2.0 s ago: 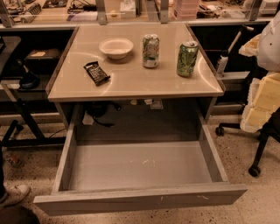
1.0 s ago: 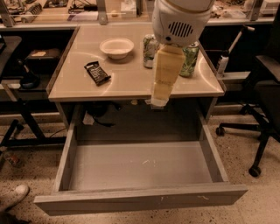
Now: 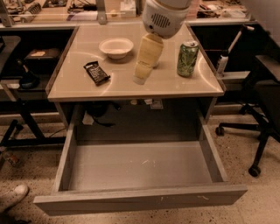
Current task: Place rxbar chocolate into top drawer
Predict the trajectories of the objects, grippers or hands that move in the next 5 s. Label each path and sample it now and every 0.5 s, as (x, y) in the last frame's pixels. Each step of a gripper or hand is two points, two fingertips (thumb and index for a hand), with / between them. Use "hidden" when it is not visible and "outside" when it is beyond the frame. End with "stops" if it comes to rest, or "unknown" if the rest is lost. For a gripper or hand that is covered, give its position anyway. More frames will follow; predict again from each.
robot gripper: (139, 82)/(157, 35) (130, 75)/(151, 35) (124, 75)/(145, 39) (110, 78)/(132, 48) (105, 79)/(127, 52) (104, 79)/(127, 53) (96, 82)/(124, 56) (94, 82)/(122, 58) (91, 82)/(120, 60) (88, 81)/(116, 62) (84, 83)/(113, 65)

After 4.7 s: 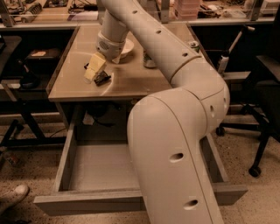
black rxbar chocolate bar: (97, 73) (97, 73) (97, 73) (96, 73) (94, 74) (94, 74) (94, 74) (100, 73) (111, 82) (112, 91) (115, 95)
robot gripper: (87, 81)/(115, 63) (83, 83)/(112, 66) (86, 84)/(109, 70) (91, 83)/(106, 73) (93, 81)/(100, 73) (93, 81)/(100, 73) (93, 81)/(101, 73) (98, 78)/(105, 71) (109, 87)/(116, 80) (110, 97)/(117, 88) (113, 100)/(120, 91)

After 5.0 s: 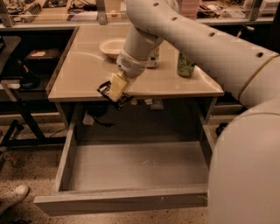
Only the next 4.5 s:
black rxbar chocolate bar: (115, 95) (122, 101) (129, 118) (134, 134) (133, 140) (132, 145) (132, 148) (131, 150) (131, 152) (134, 151)
robot gripper: (113, 100)/(120, 91) (119, 108)/(126, 99) (126, 125)/(133, 116) (130, 139)/(137, 131) (128, 145)/(136, 137) (128, 150)/(135, 142) (128, 153)/(135, 145) (128, 155)/(135, 148) (127, 157)/(134, 149) (130, 155)/(137, 149)
human hand: outside outside outside outside outside (0, 143)/(3, 136) (1, 143)/(7, 133) (1, 143)/(7, 132) outside (0, 177)/(1, 171)

